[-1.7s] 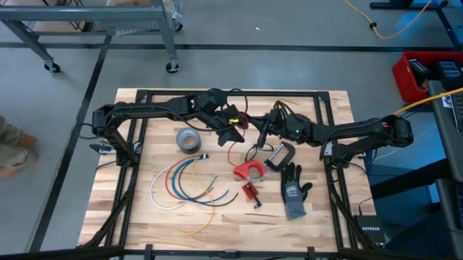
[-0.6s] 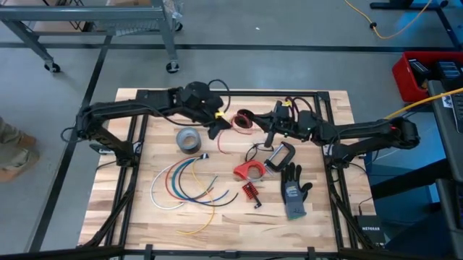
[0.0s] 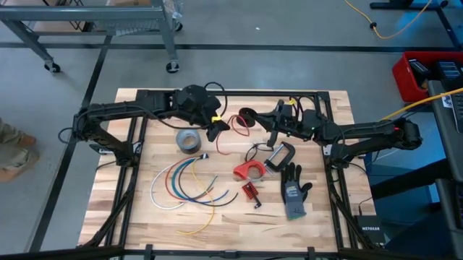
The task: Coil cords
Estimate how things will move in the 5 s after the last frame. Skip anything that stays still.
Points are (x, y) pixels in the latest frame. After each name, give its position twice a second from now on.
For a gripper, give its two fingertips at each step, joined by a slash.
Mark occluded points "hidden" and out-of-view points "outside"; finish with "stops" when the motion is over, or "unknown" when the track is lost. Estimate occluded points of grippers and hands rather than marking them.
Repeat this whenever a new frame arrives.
black wire spool: (246, 118) (242, 120) (238, 121) (235, 121) (236, 122) (238, 121) (242, 118) (256, 114) (274, 119) (293, 124) (294, 127)
red wire: (232, 131) (235, 133) (236, 135) (237, 133) (242, 133) (248, 139) (255, 142) (266, 141) (288, 145) (309, 149) (311, 151)
robot's left gripper: (229, 128)/(229, 128) (234, 131)/(234, 131) (234, 128)/(234, 128) (238, 123)/(238, 123) (245, 124)/(245, 124) (250, 121)/(250, 121) (235, 129)/(236, 134) (236, 136)/(236, 142) (238, 143)/(239, 146) (235, 136)/(235, 138) (235, 128)/(236, 131)
robot's right gripper: (252, 115)/(252, 115) (249, 116)/(249, 116) (241, 118)/(241, 118) (241, 119)/(241, 119) (240, 119)/(240, 119) (241, 119)/(241, 119) (249, 113)/(249, 113) (259, 110)/(259, 110) (261, 114)/(261, 114) (292, 110)/(292, 110) (301, 119)/(301, 119)

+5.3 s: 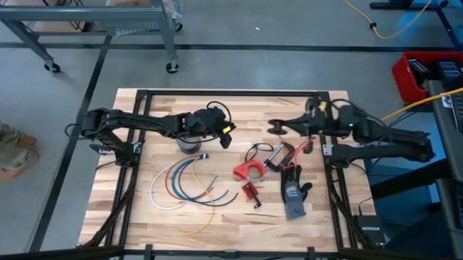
black wire spool: (277, 127) (268, 129) (266, 123) (258, 118) (259, 115) (260, 111) (262, 107) (260, 108) (258, 110) (257, 112) (256, 114)
red wire: (293, 150) (284, 151) (282, 151) (273, 145) (273, 143) (272, 142) (271, 138) stops
robot's left gripper: (234, 125)/(235, 127) (240, 132)/(241, 134) (258, 139)/(259, 142) (264, 141)/(264, 143) (263, 143)/(263, 147) (264, 137)/(265, 144) (263, 139)/(264, 145) (262, 135)/(264, 139) (263, 136)/(263, 136) (266, 134)/(266, 134) (272, 138)/(272, 138)
robot's right gripper: (282, 123)/(282, 123) (273, 124)/(273, 124) (272, 120)/(272, 120) (265, 115)/(265, 115) (266, 113)/(266, 113) (267, 109)/(267, 109) (270, 104)/(270, 104) (269, 105)/(269, 105) (265, 105)/(265, 105) (262, 107)/(263, 107) (260, 111)/(260, 110)

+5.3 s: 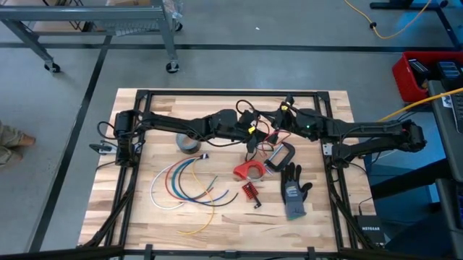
black wire spool: (255, 116) (258, 116) (260, 116) (259, 118) (262, 113) (266, 109) (275, 104) (278, 103) (278, 102) (279, 101) (273, 100)
red wire: (270, 136) (267, 136) (265, 137) (265, 147) (262, 145) (262, 144) (267, 140) stops
robot's left gripper: (271, 137)/(271, 137) (263, 129)/(263, 129) (247, 120)/(247, 120) (247, 119)/(248, 119) (249, 120)/(250, 121) (241, 126)/(242, 129) (240, 126)/(242, 133) (254, 127)/(256, 133) (258, 123)/(261, 129) stops
robot's right gripper: (260, 114)/(261, 114) (262, 114)/(262, 114) (266, 113)/(266, 113) (266, 115)/(266, 115) (269, 107)/(269, 107) (272, 104)/(272, 104) (284, 99)/(284, 99) stops

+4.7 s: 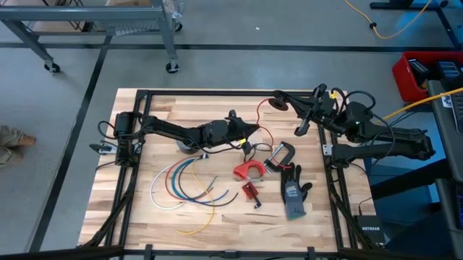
black wire spool: (279, 100) (269, 100) (259, 100) (258, 100) (258, 100) (258, 105) (256, 116) (258, 112) (259, 104) (261, 98) (262, 95)
red wire: (269, 137) (268, 140) (268, 143) (266, 144) (265, 145) (268, 147) (266, 151) (265, 148) (265, 143) (265, 140) (262, 140)
robot's left gripper: (259, 126)/(259, 126) (260, 128)/(260, 128) (260, 135)/(260, 135) (261, 150)/(261, 150) (257, 152)/(257, 152) (258, 152)/(258, 152) (257, 153)/(257, 153) (258, 152)/(258, 152) (260, 134)/(260, 134) (258, 125)/(258, 125) (257, 134)/(257, 134)
robot's right gripper: (287, 96)/(287, 96) (283, 95)/(283, 95) (267, 95)/(267, 95) (260, 96)/(260, 96) (262, 95)/(262, 95) (261, 101)/(261, 101) (257, 114)/(257, 114) (257, 113)/(257, 113) (274, 94)/(274, 94) (269, 96)/(269, 96) (281, 82)/(281, 82)

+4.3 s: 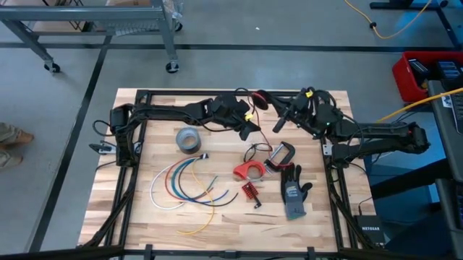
black wire spool: (260, 100) (262, 97) (263, 93) (265, 90) (264, 96) (262, 104) (263, 108) (266, 105) (268, 103) (270, 97) (282, 96)
red wire: (265, 139) (263, 140) (261, 141) (258, 142) (259, 142) (258, 142) (252, 138) (247, 132) (252, 131) (253, 128) (263, 109)
robot's left gripper: (260, 129)/(260, 129) (256, 129)/(256, 129) (256, 144)/(256, 144) (254, 146)/(254, 146) (256, 136)/(256, 136) (257, 124)/(257, 124) (250, 113)/(250, 113) (246, 109)/(246, 109) (250, 116)/(250, 116) (245, 114)/(247, 120) (223, 105)/(224, 108)
robot's right gripper: (269, 96)/(269, 96) (275, 89)/(275, 89) (276, 82)/(276, 82) (271, 85)/(271, 85) (269, 91)/(269, 91) (263, 101)/(263, 100) (264, 104)/(264, 104) (272, 99)/(272, 99) (274, 95)/(274, 95) (277, 91)/(277, 91) (288, 89)/(288, 89)

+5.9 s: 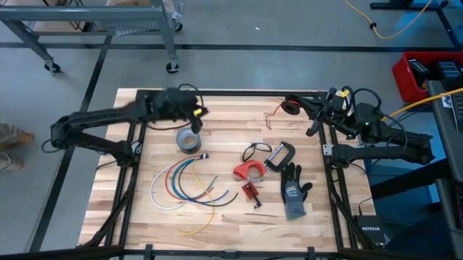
black wire spool: (291, 105) (281, 105) (276, 107) (270, 109) (265, 111) (265, 111) (265, 111) (263, 111) (260, 109) (257, 108) (255, 107)
red wire: (272, 114) (262, 122) (257, 124) (251, 126) (246, 128) (246, 128) (247, 128) (247, 129) stops
robot's left gripper: (206, 109)/(207, 111) (232, 134)/(232, 136) (246, 130)/(246, 133) (247, 129)/(248, 131) (249, 137)/(250, 140) (245, 128)/(246, 131) (243, 124)/(244, 127) (246, 126)/(247, 128) (246, 126)/(246, 127) (246, 127)/(246, 127) (252, 135)/(252, 135)
robot's right gripper: (297, 99)/(297, 99) (288, 99)/(288, 99) (273, 104)/(273, 104) (270, 104)/(270, 104) (270, 104)/(270, 104) (270, 104)/(270, 104) (270, 104)/(270, 104) (270, 105)/(270, 104) (270, 104)/(271, 104) (271, 100)/(271, 100) (259, 96)/(259, 96)

